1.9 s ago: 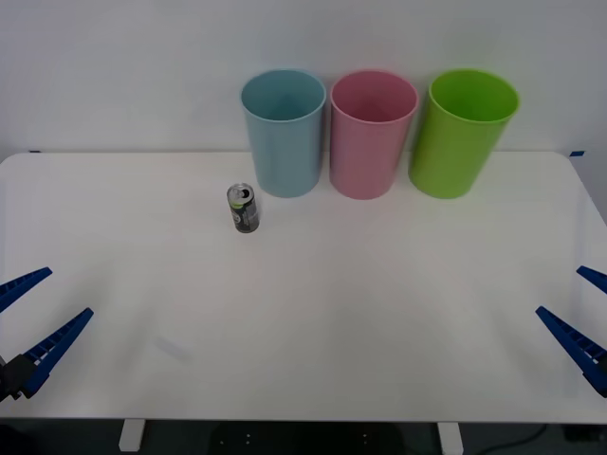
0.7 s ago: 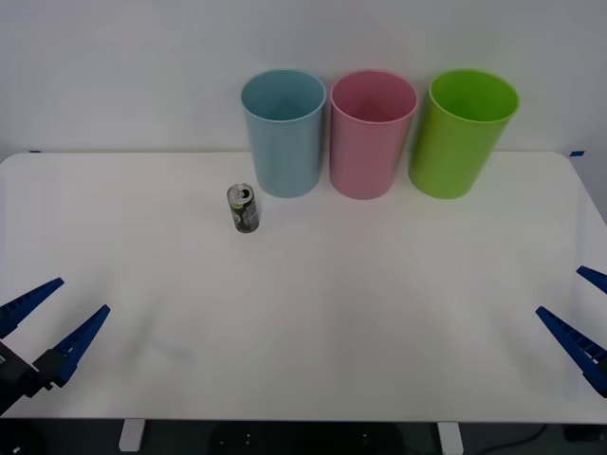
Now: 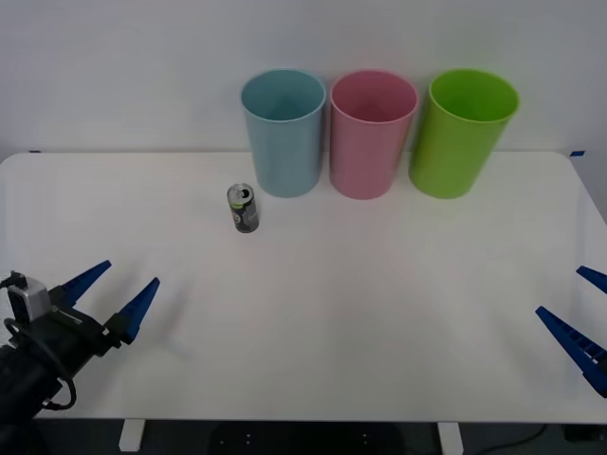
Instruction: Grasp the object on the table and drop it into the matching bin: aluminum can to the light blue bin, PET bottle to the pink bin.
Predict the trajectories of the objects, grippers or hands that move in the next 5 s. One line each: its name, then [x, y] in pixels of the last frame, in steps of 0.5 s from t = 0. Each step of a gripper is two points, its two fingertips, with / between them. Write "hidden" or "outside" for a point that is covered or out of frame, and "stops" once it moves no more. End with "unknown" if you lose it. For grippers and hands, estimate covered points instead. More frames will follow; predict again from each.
black and silver aluminum can: [243, 209] [243, 209] [243, 209] [243, 209] [243, 209] [243, 209] [243, 209] [241, 208] [230, 203] [210, 196] [190, 188]
robot's left gripper: [152, 279]/[106, 265] [178, 257]/[135, 243] [213, 238]/[172, 223] [234, 226]/[194, 209] [252, 218]/[211, 202] [261, 213]/[221, 196] [266, 211]/[226, 194] [256, 207]/[234, 198] [248, 203]/[246, 202] [229, 197]/[226, 196] [200, 180]/[198, 179]

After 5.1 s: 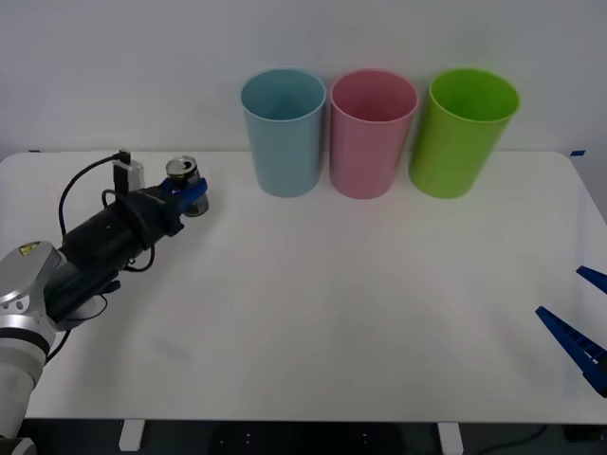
black and silver aluminum can: [188, 187] [179, 146] [191, 112] [204, 78] [225, 59] [255, 53] [263, 51] hidden hidden hidden hidden
robot's left gripper: [198, 177]/[196, 176] [189, 134]/[187, 134] [184, 83]/[182, 83] [207, 57]/[205, 56] [240, 46]/[237, 45] [272, 41]/[269, 40] [274, 39]/[272, 39] [286, 43]/[257, 34] [292, 42]/[247, 30] [260, 53]/[221, 41] [196, 85]/[160, 68]

